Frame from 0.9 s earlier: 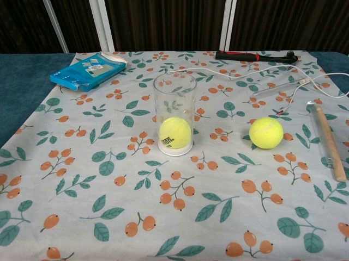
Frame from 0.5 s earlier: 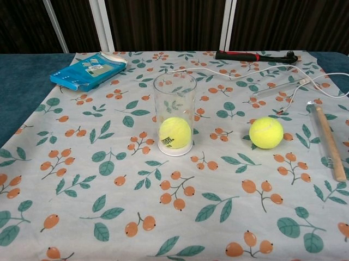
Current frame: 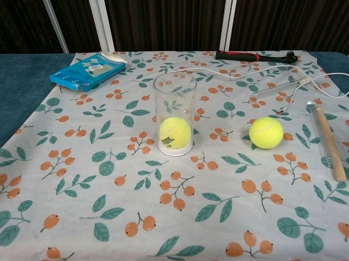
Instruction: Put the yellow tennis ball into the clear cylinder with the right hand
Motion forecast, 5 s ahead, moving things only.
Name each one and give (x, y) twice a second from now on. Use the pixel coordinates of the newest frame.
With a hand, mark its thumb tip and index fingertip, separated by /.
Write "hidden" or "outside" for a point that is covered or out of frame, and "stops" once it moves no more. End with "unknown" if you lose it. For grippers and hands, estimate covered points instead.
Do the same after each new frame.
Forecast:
yellow tennis ball: (266, 133) (266, 133) (266, 133) (266, 133) (266, 133) (266, 132) (266, 128) (269, 107) (257, 63) (213, 49) (185, 52)
right robot hand: outside outside outside (285, 140)/(269, 80) (273, 150)/(259, 95) (266, 152)/(255, 102) (261, 145)/(254, 114) (262, 123)/(258, 95) (250, 81)/(245, 48) (207, 70)/(200, 35) (180, 73)/(170, 37)

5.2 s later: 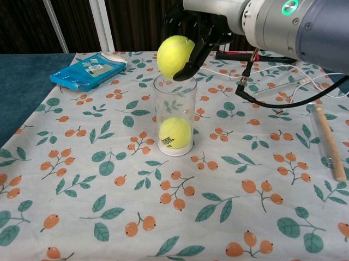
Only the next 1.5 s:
yellow tennis ball: (178, 58) (176, 105) stops
right robot hand: (174, 78)/(163, 42) (191, 61)/(195, 5) (314, 31)/(322, 0) outside

